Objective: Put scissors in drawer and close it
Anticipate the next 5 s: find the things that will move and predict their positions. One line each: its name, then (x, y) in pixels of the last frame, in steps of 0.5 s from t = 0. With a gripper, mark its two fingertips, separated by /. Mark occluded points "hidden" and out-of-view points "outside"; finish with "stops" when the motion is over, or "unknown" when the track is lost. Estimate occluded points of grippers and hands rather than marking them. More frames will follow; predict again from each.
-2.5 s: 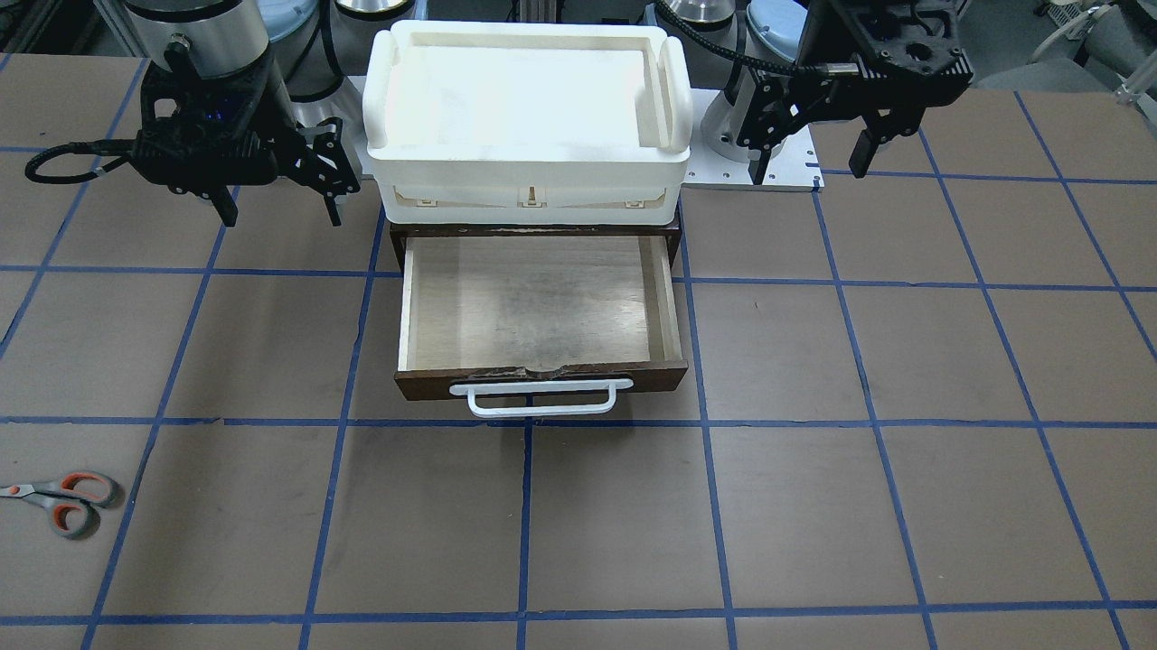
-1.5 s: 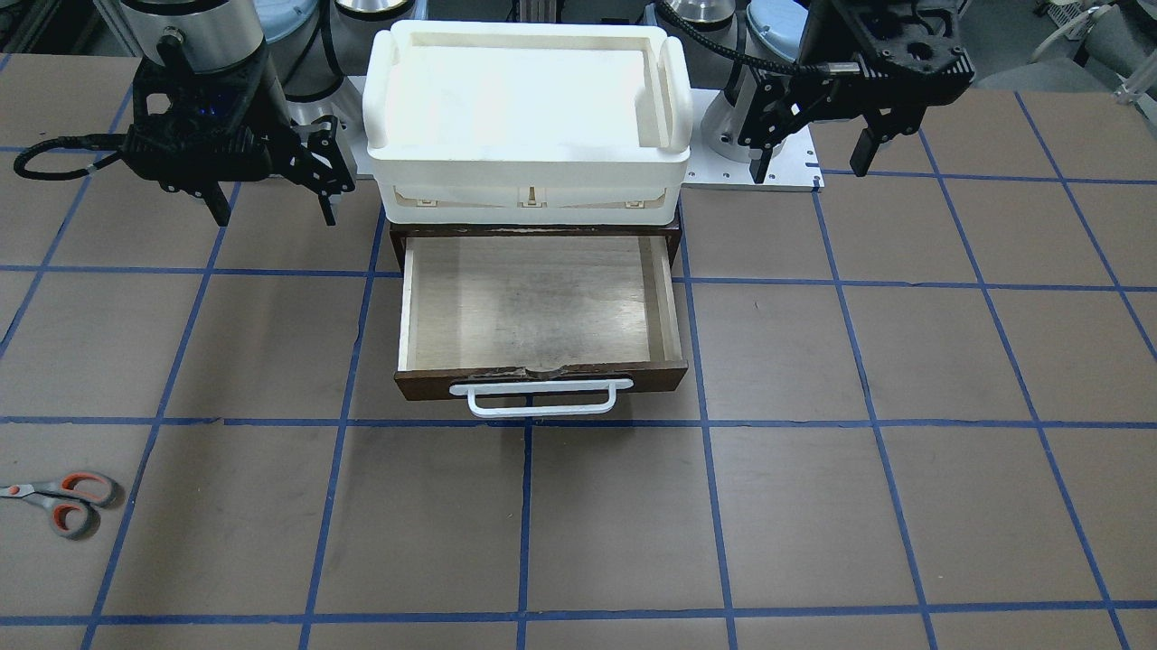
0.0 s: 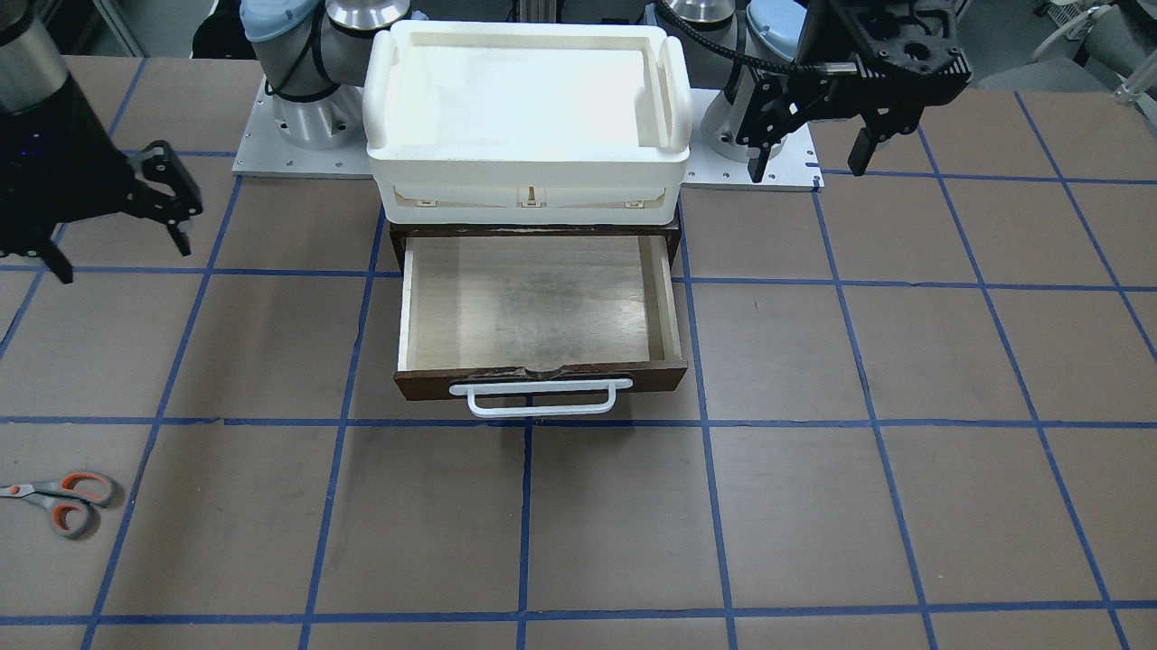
robot's right gripper: (202, 251)/(101, 278) (111, 296)/(18, 346) (58, 328)/outside (56, 379)/outside (71, 397)/(30, 464) (72, 417)/(45, 484) (73, 423)/(55, 489) (82, 421)/(69, 485) (81, 425)/(70, 482) (74, 447)/(70, 468) (54, 450)/(50, 471)

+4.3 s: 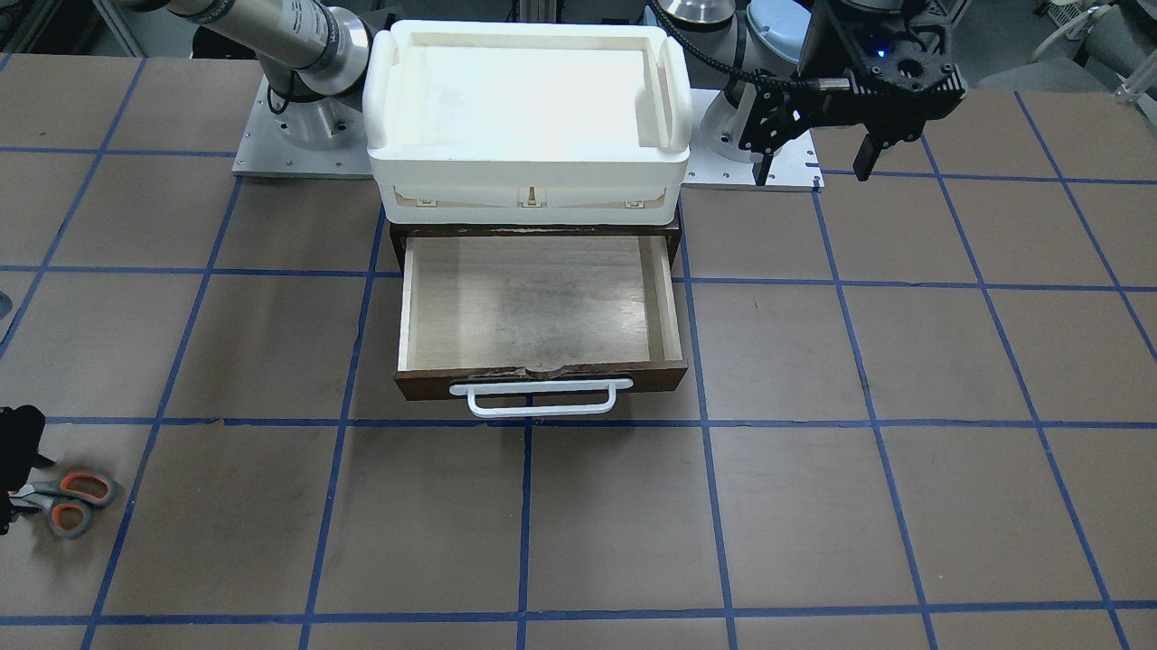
orange-handled scissors: (36, 497) (27, 491) (64, 470) (184, 421) (305, 371) (408, 335) (472, 326) (537, 317) (546, 324) (547, 334) (548, 343)
robot's right gripper: (79, 431)/(71, 478) (65, 449)/(61, 470) (42, 448)/(35, 470) (111, 413)/(105, 437) (266, 347)/(264, 371) (428, 294)/(429, 316) (516, 275)/(519, 296) (539, 285)/(543, 305) (538, 291)/(542, 312) (534, 271)/(529, 333) (510, 281)/(456, 336)

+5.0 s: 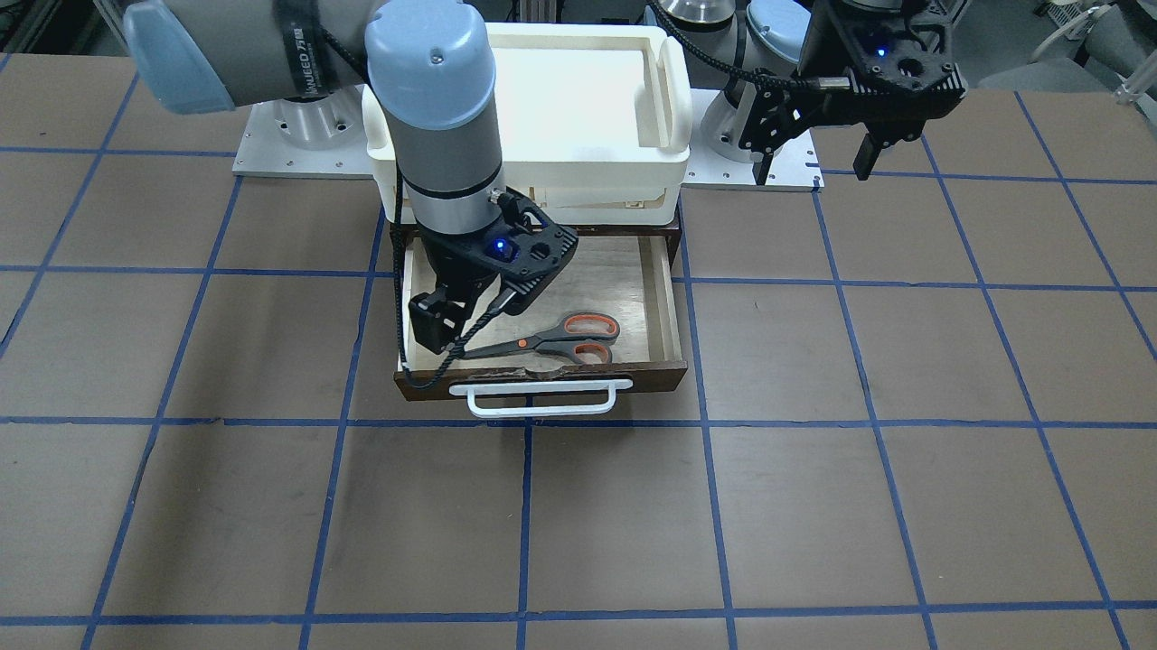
wooden drawer with white handle: (539, 320) (539, 320) (539, 320) (539, 320) (539, 320) (539, 320) (539, 320) (539, 312) (539, 293) (539, 274) (537, 265)
robot's left gripper: (857, 168)/(763, 174) (857, 168)/(763, 174) (851, 210)/(758, 220) (774, 318)/(684, 329) (670, 415)/(588, 424) (626, 471)/(548, 477) (593, 458)/(522, 456) (598, 402)/(528, 400) (603, 367)/(533, 365) (605, 322)/(537, 320) (605, 283)/(538, 282)
robot's right gripper: (513, 280)/(463, 337) (451, 282)/(370, 309) (368, 277)/(276, 290) (345, 256)/(250, 266) (343, 246)/(247, 257) stops

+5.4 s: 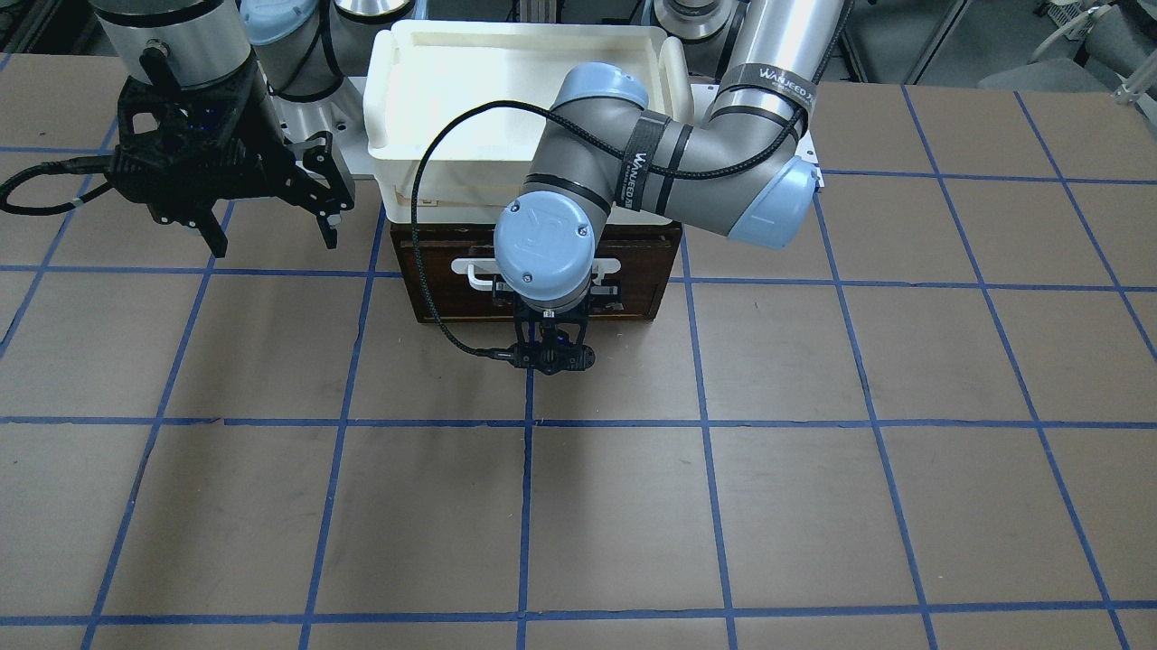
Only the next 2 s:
robot's left gripper: (599, 274)/(534, 272) (595, 270)/(528, 268) (649, 327)/(573, 328) (750, 265)/(657, 269) (824, 191)/(727, 199)

